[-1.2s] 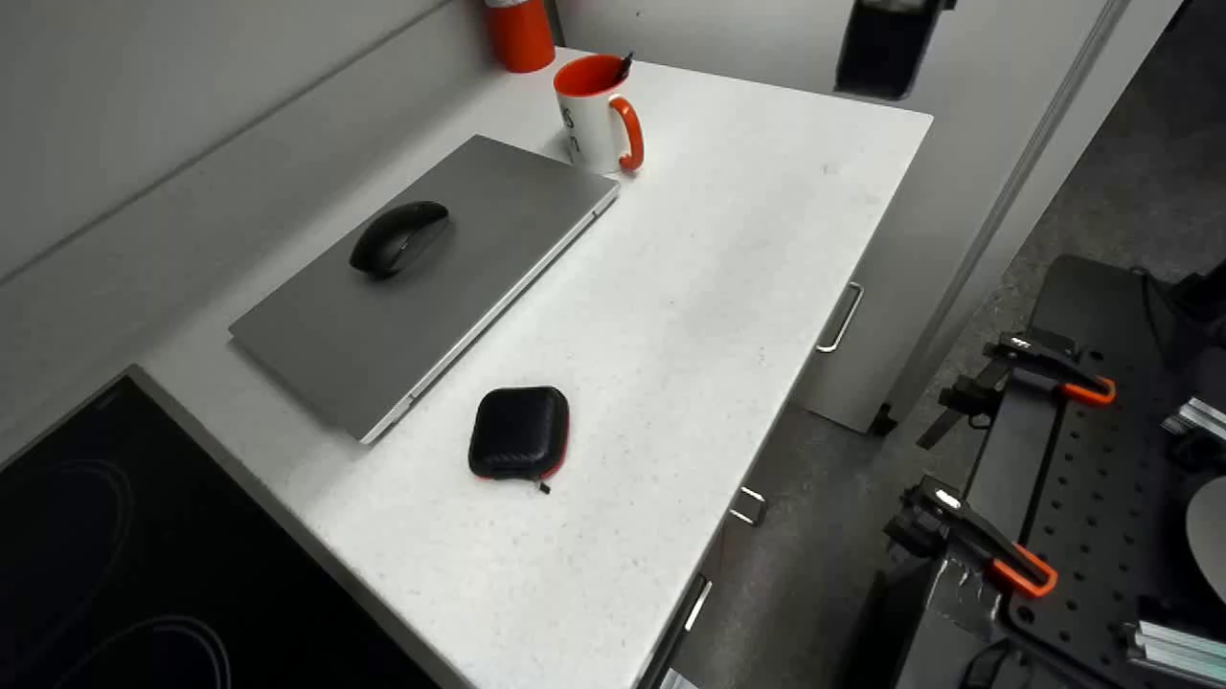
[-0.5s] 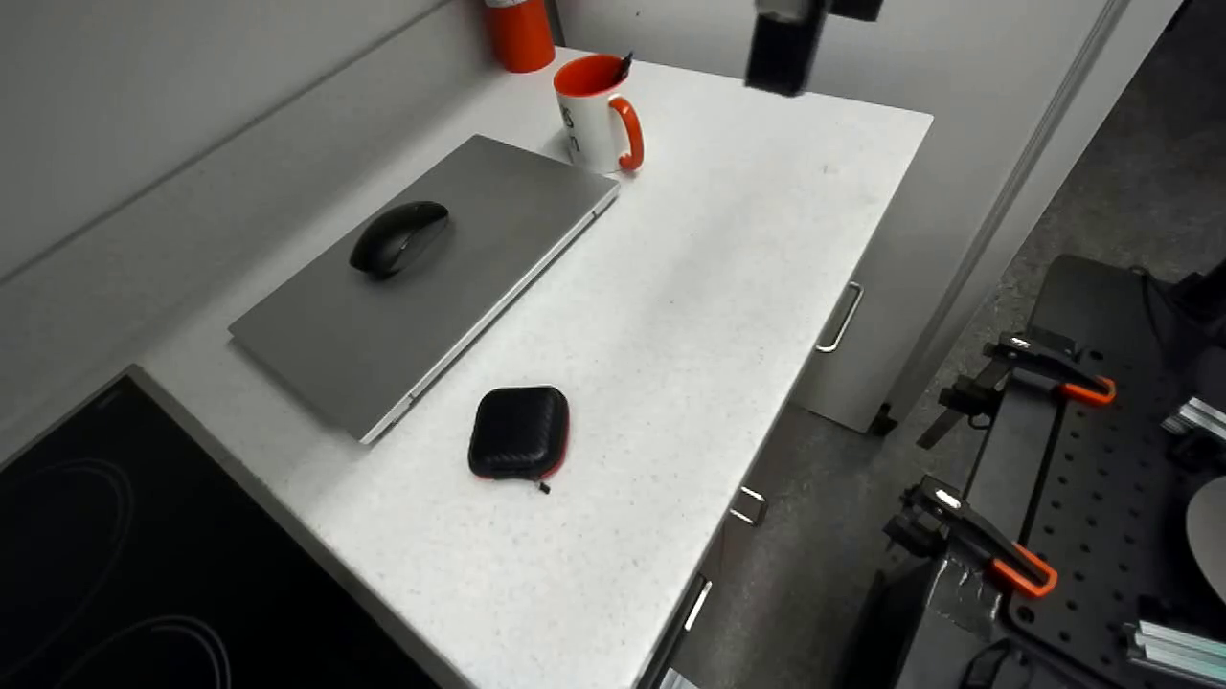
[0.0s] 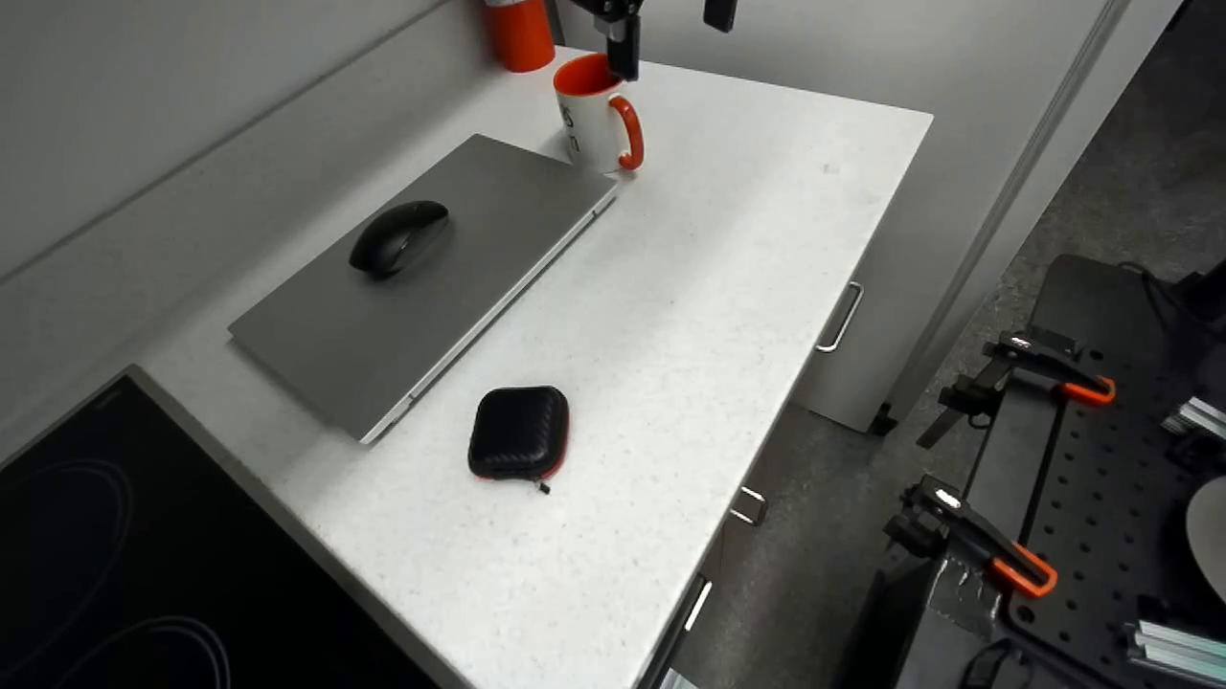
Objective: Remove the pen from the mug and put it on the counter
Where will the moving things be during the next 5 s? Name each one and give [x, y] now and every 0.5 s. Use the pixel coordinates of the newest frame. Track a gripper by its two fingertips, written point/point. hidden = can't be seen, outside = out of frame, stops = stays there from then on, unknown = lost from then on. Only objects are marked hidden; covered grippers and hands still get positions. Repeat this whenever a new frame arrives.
black pen: [609, 96] [609, 96] [609, 96] [609, 96] [609, 96] [609, 96] [609, 96] [609, 96] [609, 96] [607, 83] [609, 59]
black two-finger gripper: [625, 77]/[718, 29] [623, 88]/[715, 41] [615, 80]/[707, 44] [587, 76]/[678, 56] [576, 72]/[666, 58] [585, 62]/[673, 49] [584, 55]/[673, 47] [576, 58]/[665, 54] [596, 71]/[641, 70] [604, 60]/[627, 60] [605, 42]/[619, 42]

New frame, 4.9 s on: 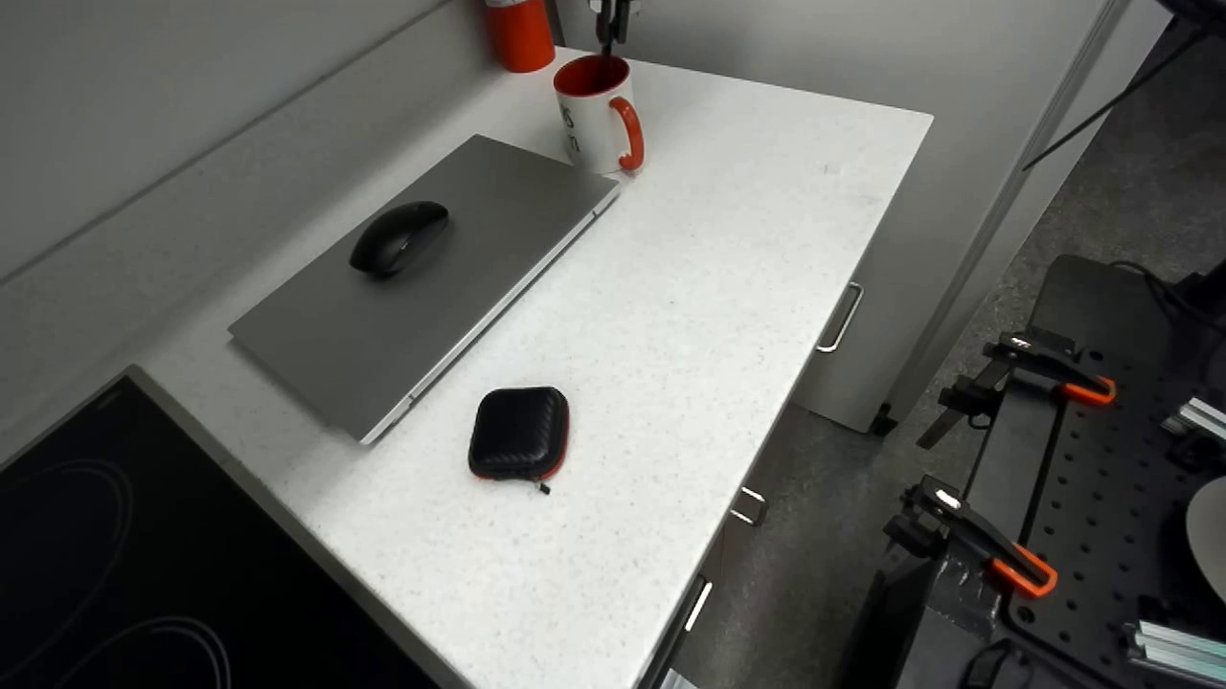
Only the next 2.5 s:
black pen: [605, 67] [629, 4] [703, 67] [718, 109] [716, 135] [713, 161]
black two-finger gripper: [605, 42]/[619, 42] outside [732, 67]/[749, 61] [721, 86]/[753, 72] [707, 111]/[759, 87] [693, 137]/[765, 102]

